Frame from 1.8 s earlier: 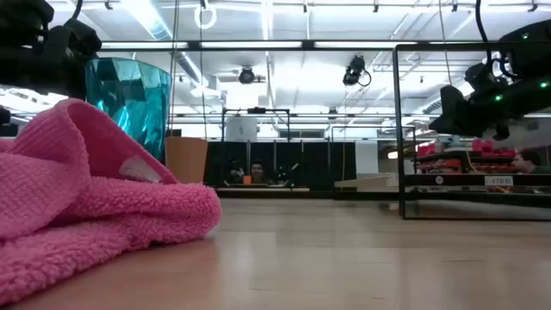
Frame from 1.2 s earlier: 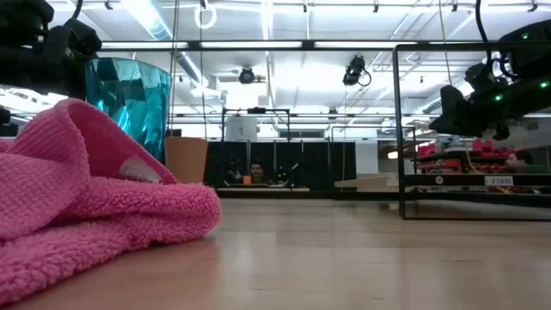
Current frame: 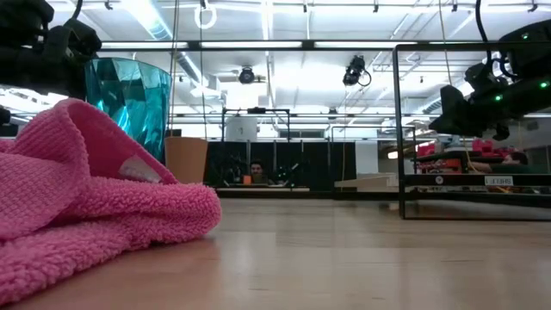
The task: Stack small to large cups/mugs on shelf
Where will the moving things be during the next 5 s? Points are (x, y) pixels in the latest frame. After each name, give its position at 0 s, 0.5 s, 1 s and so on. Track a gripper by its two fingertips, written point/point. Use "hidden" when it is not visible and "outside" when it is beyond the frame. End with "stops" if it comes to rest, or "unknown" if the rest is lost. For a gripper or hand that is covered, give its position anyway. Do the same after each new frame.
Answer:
robot's left gripper: (147, 93)/(146, 92) (147, 90)/(147, 89) (149, 54)/(149, 51) (148, 44)/(148, 40) (145, 31)/(144, 29) (145, 31)/(144, 28) (145, 32)/(144, 29) (145, 32)/(144, 29) outside outside outside
robot's right gripper: (429, 128)/(437, 131) (429, 128)/(437, 131) (429, 128)/(437, 131) (429, 125)/(437, 131) (432, 69)/(435, 80) outside outside outside outside outside outside

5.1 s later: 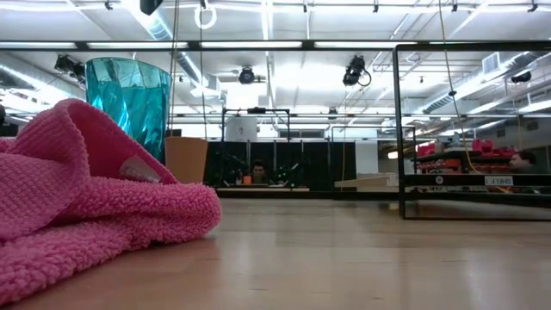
robot's left gripper: outside outside outside outside outside outside (199, 11)/(200, 8) stops

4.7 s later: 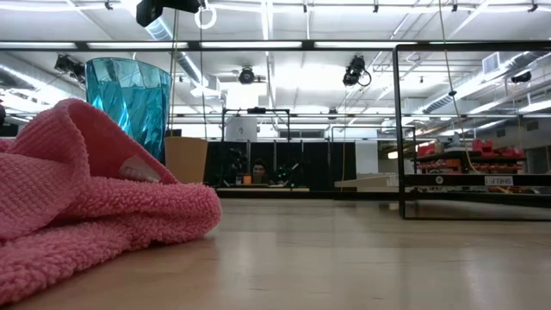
pink cup: hidden hidden hidden hidden hidden hidden (395, 92) (389, 129) (387, 142) (386, 149) (386, 151)
robot's right gripper: outside outside outside outside outside (431, 39)/(431, 39) (410, 83)/(410, 83) (400, 115)/(400, 115) (398, 128)/(398, 128) (395, 132)/(395, 132) (394, 132)/(394, 132)

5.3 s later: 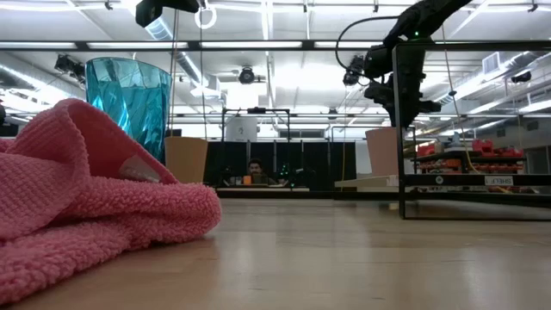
tall orange cup: (185, 167) (185, 167) (185, 167) (185, 167) (185, 167) (185, 167) (185, 167) (185, 167) (197, 162) (238, 102) (281, 82)
robot's left gripper: (199, 11)/(199, 9) (199, 11)/(199, 10) (199, 11)/(199, 9) (189, 36)/(190, 33) (168, 96)/(174, 94) (167, 129)/(177, 126) (169, 143)/(179, 141) (171, 156)/(180, 154) (184, 154)/(184, 154) (228, 92)/(228, 92) (270, 63)/(270, 63)
robot's right gripper: (396, 138)/(396, 138) (393, 138)/(395, 138) (391, 137)/(396, 138) (390, 117)/(396, 119) (401, 56)/(407, 61) (406, 29)/(410, 36) (402, 32)/(406, 39) stops

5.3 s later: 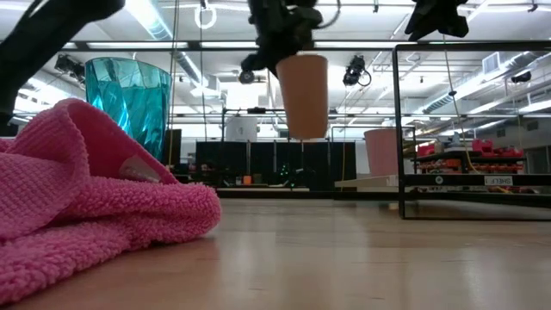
tall orange cup: (304, 96) (320, 129) (329, 147) (329, 161) (329, 165) stops
robot's left gripper: (291, 90)/(291, 90) (315, 119)/(315, 119) (312, 139)/(312, 139) (317, 144)/(317, 144) (314, 148)/(315, 148) (313, 149)/(320, 147) (318, 122)/(329, 116) (272, 91)/(280, 85) (240, 56)/(246, 53) (235, 62)/(241, 59) (222, 73)/(228, 72)
robot's right gripper: (407, 35)/(410, 42) (407, 35)/(410, 42) (407, 31)/(410, 39) (406, 31)/(409, 38) (405, 32)/(408, 39) (406, 32)/(408, 40) (403, 36)/(406, 43) (366, 69)/(370, 75) (352, 115)/(357, 118) (345, 130)/(350, 133) (343, 141)/(348, 143)

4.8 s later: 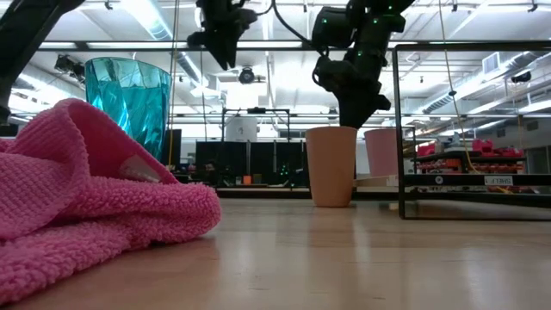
tall orange cup: (331, 165) (329, 165) (331, 164) (345, 112) (383, 85) (414, 99) (416, 122) (412, 133) (411, 136) stops
robot's left gripper: (227, 69)/(233, 67) (219, 76)/(225, 74) (222, 75)/(227, 74) (225, 74)/(229, 73) (225, 74)/(228, 73) (228, 74)/(231, 73) (230, 83)/(233, 83) stops
robot's right gripper: (343, 135)/(349, 137) (340, 140)/(346, 143) (342, 142)/(343, 142) (342, 110)/(342, 110) (382, 60)/(382, 60) (427, 84)/(427, 84) (419, 105)/(419, 105) (414, 111)/(414, 111) (412, 116)/(412, 117) stops

